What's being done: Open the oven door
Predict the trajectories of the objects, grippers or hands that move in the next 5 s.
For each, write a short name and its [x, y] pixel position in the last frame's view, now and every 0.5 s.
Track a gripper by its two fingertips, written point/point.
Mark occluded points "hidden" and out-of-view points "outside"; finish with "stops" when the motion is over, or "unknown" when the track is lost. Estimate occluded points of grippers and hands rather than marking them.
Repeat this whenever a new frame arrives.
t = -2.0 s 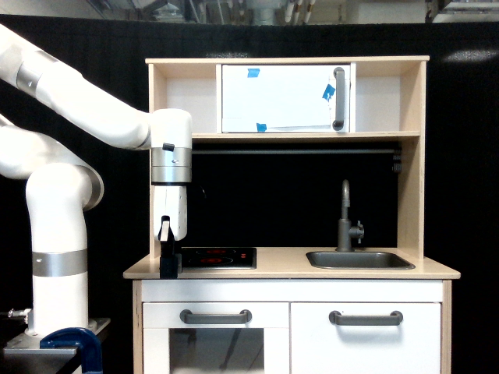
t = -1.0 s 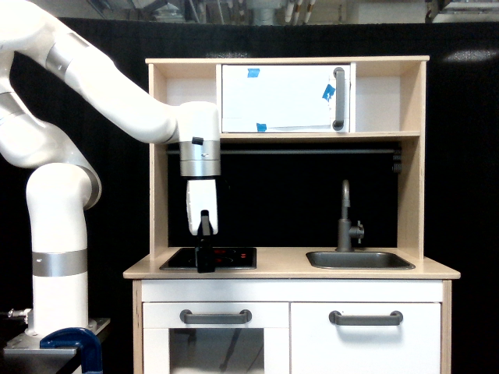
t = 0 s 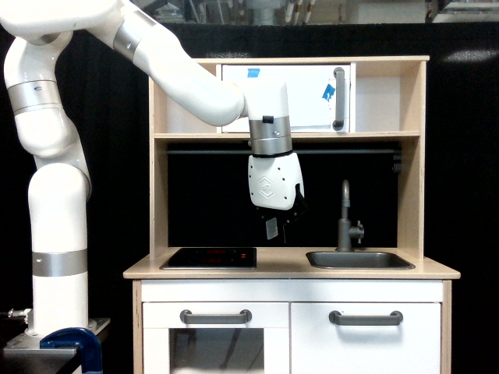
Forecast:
gripper: [262, 231]/[296, 237] [283, 220]/[324, 227] [285, 210]/[326, 217] [281, 201]/[322, 207] [279, 194]/[320, 198] [281, 192]/[323, 195] [283, 195]/[324, 198] [284, 194]/[326, 197] [286, 195]/[327, 198] [295, 164]/[336, 166] [301, 133]/[342, 134]

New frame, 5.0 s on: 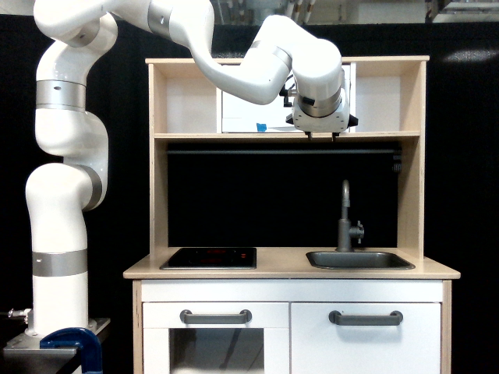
gripper: [301, 133]/[342, 134] [308, 108]/[348, 109] [313, 100]/[352, 101] [316, 98]/[354, 99] [319, 99]/[356, 100] [322, 100]/[358, 101] [322, 100]/[358, 101] [335, 103]/[345, 104] [340, 105]/[340, 105] stops

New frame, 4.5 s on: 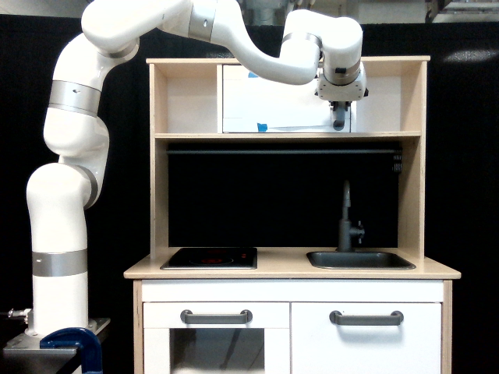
gripper: [341, 105]/[341, 105] [341, 102]/[341, 102] [340, 101]/[340, 101] [337, 101]/[337, 101] [335, 101]/[335, 101] [335, 100]/[335, 100] [334, 98]/[334, 98] [331, 96]/[331, 96] [328, 95]/[328, 95] [326, 95]/[326, 95] [324, 94]/[324, 94]

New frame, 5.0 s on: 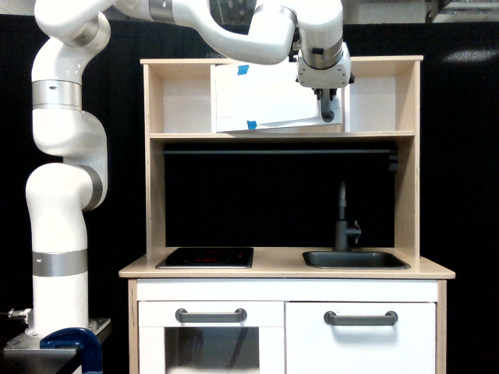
gripper: [324, 94]/[324, 94] [323, 92]/[323, 92] [321, 91]/[321, 91] [318, 90]/[318, 90] [315, 88]/[315, 88] [310, 87]/[310, 87] [309, 85]/[309, 85] [309, 86]/[309, 86] [294, 85]/[323, 85] [289, 85]/[330, 86] [289, 85]/[329, 86]

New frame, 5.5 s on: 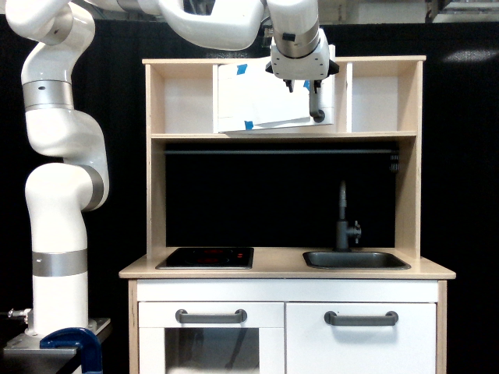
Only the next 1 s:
gripper: [281, 84]/[323, 85] [260, 86]/[303, 87] [240, 91]/[284, 92]

